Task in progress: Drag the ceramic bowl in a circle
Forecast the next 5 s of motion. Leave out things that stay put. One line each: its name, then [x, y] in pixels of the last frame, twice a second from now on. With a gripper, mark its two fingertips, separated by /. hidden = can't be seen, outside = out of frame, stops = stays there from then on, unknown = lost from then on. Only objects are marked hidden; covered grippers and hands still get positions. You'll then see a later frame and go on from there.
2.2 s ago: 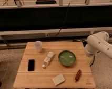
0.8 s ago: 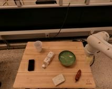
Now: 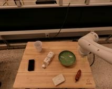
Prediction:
robot's right gripper: [82, 64]/[78, 52] [80, 64]/[74, 53] [79, 64]/[72, 53] [78, 64]/[70, 54] [77, 63]/[69, 54] [76, 63]/[68, 55] [75, 64]/[67, 55] [75, 64]/[67, 56] [75, 64]/[67, 56] stops

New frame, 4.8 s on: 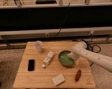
green ceramic bowl: [67, 58] [67, 58] [67, 58] [67, 58] [67, 58] [66, 58] [65, 56] [66, 56] [67, 56] [66, 56] [65, 56]
robot's right gripper: [76, 65]/[67, 57] [76, 65]/[67, 57] [76, 65]/[67, 57] [76, 65]/[67, 57] [76, 65]/[67, 57] [75, 64]/[68, 58] [73, 62]/[71, 60] [73, 61]/[73, 61] [74, 61]/[73, 60] [74, 60]/[73, 60] [73, 60]/[72, 60]

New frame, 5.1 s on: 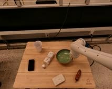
robot's right gripper: [72, 60]/[72, 60] [71, 60]/[70, 59] [72, 59]/[72, 59] [73, 59]/[72, 58] [74, 58]/[73, 58] [74, 58]/[73, 58] [73, 58]/[72, 58] [72, 58]/[72, 58] [72, 57]/[71, 57] stops

